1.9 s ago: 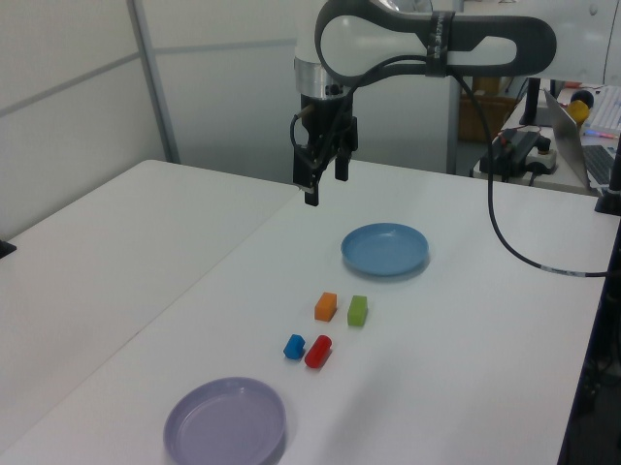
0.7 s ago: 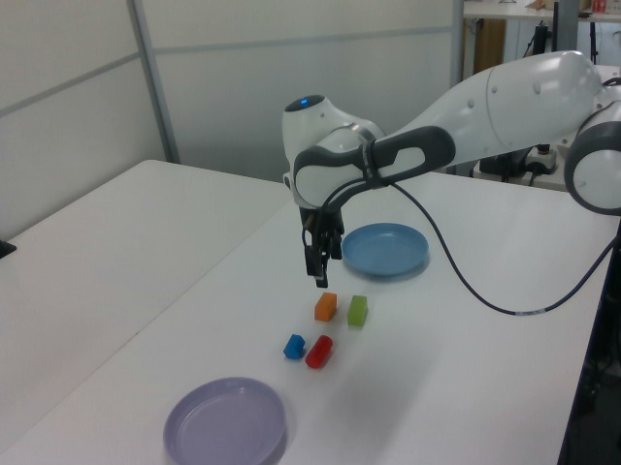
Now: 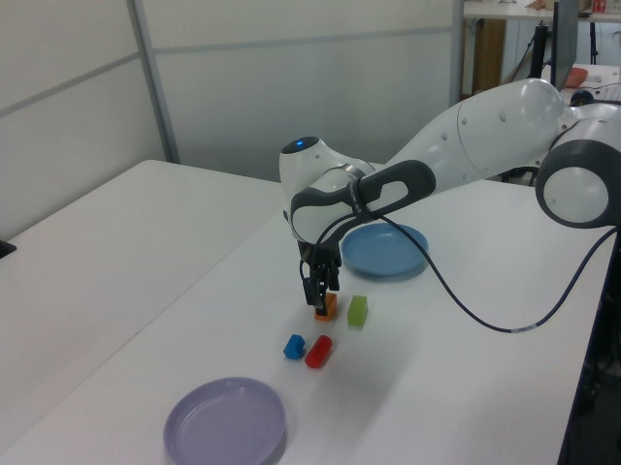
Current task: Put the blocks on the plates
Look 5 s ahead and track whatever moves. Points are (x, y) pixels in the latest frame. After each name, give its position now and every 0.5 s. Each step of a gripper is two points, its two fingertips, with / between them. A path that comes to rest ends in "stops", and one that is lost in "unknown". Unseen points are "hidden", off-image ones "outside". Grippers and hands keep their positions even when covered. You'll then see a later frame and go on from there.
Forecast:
orange block: (326, 306) (326, 306) (326, 293) (365, 238) (398, 241) (391, 247) stops
green block: (357, 311) (357, 311) (357, 311) (357, 311) (357, 311) (357, 311) (357, 311) (357, 311) (357, 311) (355, 308) (369, 249)
gripper: (335, 290)/(324, 313) (331, 295)/(322, 311) (331, 282)/(322, 298) (375, 227)/(364, 240) (405, 230)/(394, 242) (397, 229)/(380, 246) (370, 251)/(357, 271) (363, 280)/(356, 304) (365, 295)/(361, 318) (363, 297)/(359, 315) (377, 240)/(370, 257)

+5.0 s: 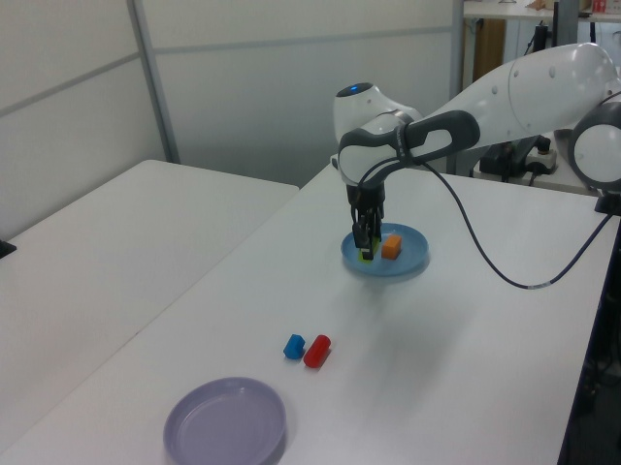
blue block: (294, 347) (294, 347) (294, 347) (294, 347) (294, 347) (295, 346) (296, 344) (280, 347) (246, 368) (220, 402) (215, 418)
gripper: (377, 240)/(370, 257) (371, 245)/(363, 262) (376, 239)/(367, 256) (367, 232)/(352, 254) (309, 292)/(290, 317) (306, 326)/(291, 347) (306, 337)/(295, 355) (297, 331)/(289, 343) (257, 369)/(249, 384) (235, 385)/(226, 404) (267, 354)/(247, 391)

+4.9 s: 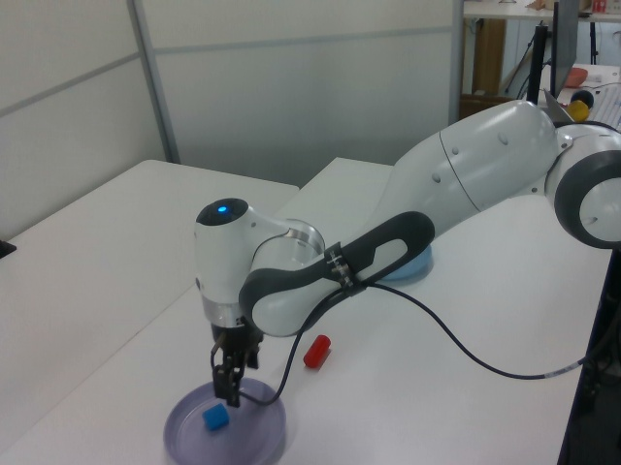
red cylinder: (317, 352) (317, 352) (317, 352) (318, 352) (312, 342) (266, 340) (251, 386) (243, 419) (246, 429) (251, 432) (261, 437)
gripper: (251, 370)/(234, 403) (315, 309)/(300, 341) (336, 327)/(324, 359) (327, 337)/(316, 368) (320, 335)/(310, 358) (275, 334)/(263, 357) (249, 398)/(235, 429) (250, 396)/(232, 433) (270, 347)/(242, 385) (315, 243)/(283, 273) (349, 216)/(314, 241)

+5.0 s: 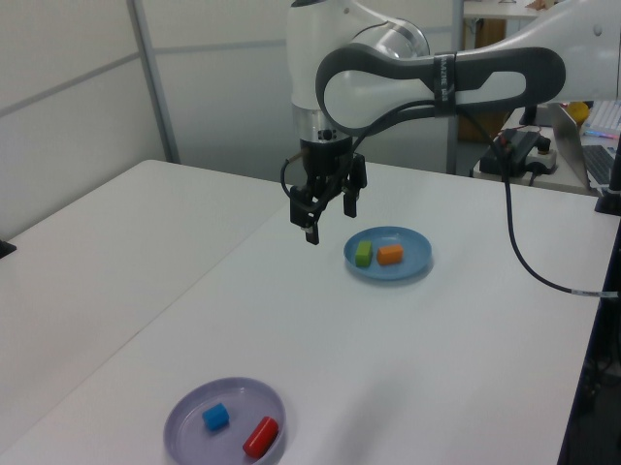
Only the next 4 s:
gripper: (349, 216)/(314, 241) (344, 216)/(309, 238) (346, 214)/(312, 236) (358, 211)/(331, 236) (357, 211)/(332, 236) (347, 204)/(322, 229) (345, 198)/(319, 222) stops

